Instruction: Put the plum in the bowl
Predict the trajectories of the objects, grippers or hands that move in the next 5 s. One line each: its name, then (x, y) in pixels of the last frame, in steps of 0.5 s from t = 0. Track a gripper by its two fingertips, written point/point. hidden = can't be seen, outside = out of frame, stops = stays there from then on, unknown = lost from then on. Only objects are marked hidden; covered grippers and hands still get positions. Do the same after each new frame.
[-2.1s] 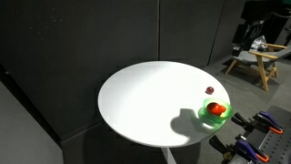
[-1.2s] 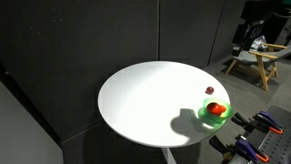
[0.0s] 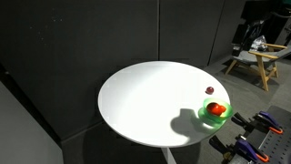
gripper: (247, 51)/(236, 57) (247, 51)/(236, 57) (247, 51)/(236, 57) (243, 50)/(232, 55) (236, 50)/(225, 53) (232, 54)/(222, 58) (228, 61)/(217, 65) (226, 63)/(216, 67) (226, 63)/(216, 66) (224, 63)/(214, 67) (222, 68)/(212, 71)

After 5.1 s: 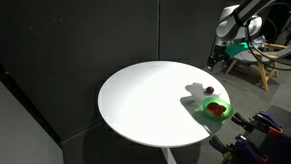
gripper: (221, 69)/(211, 72) (219, 72)/(208, 76) (218, 76)/(207, 79) (217, 76)/(207, 79) (218, 78)/(208, 82) (216, 82)/(206, 85) (215, 84)/(206, 87) (216, 85)/(206, 88) (215, 87)/(207, 90) (214, 88)/(208, 90) (214, 85)/(208, 87)

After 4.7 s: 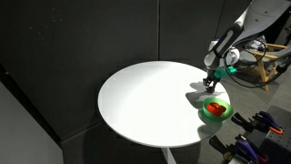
dark red plum: (211, 90) (210, 85) (212, 82) (214, 80) (218, 82) (221, 86) (222, 91) (222, 96) (220, 99) (218, 100) (216, 101)
gripper: (214, 88)/(208, 90) (214, 84)/(208, 86) (214, 79)/(208, 82) (217, 77)/(212, 81) (219, 79)/(216, 83) (222, 82)/(220, 87) (223, 88)/(221, 93) (223, 92)/(221, 98) (223, 92)/(220, 99) (225, 91)/(221, 100) (230, 89)/(223, 97)

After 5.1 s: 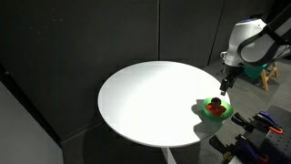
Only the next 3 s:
gripper: (230, 88)/(223, 95) (231, 81)/(223, 88) (234, 74)/(225, 79) (235, 65)/(226, 71) (240, 64)/(233, 69) stops

